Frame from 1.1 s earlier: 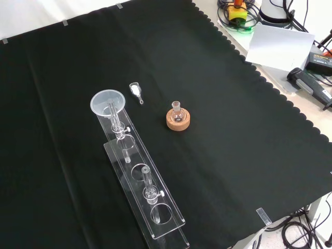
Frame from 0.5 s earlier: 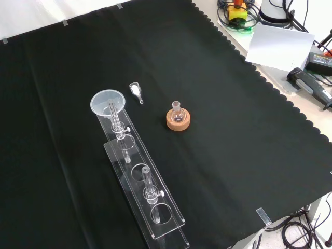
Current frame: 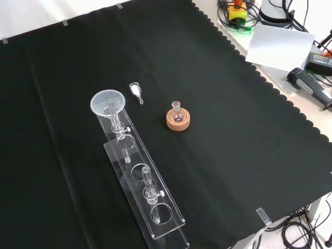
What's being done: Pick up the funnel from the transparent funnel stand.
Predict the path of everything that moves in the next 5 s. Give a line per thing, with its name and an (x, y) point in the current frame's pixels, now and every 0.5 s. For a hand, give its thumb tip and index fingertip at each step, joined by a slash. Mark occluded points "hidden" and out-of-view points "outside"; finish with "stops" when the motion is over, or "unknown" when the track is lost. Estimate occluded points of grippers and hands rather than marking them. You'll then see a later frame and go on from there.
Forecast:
white five-fingered robot hand: outside outside outside (134, 30)/(95, 24) (131, 55)/(87, 47) (133, 72)/(81, 65) (133, 88)/(79, 83) (138, 99)/(83, 99) (136, 104)/(81, 105) (134, 109)/(80, 111) (133, 113)/(80, 116)

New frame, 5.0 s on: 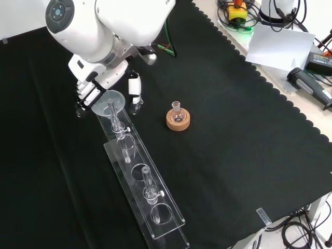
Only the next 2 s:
translucent plastic funnel: (108, 107) (109, 107) (110, 105) (112, 92) (116, 74)
white five-fingered robot hand: (133, 113)/(80, 116) (131, 112)/(83, 115) (129, 109)/(85, 112) (129, 100)/(85, 97) (133, 84)/(90, 78)

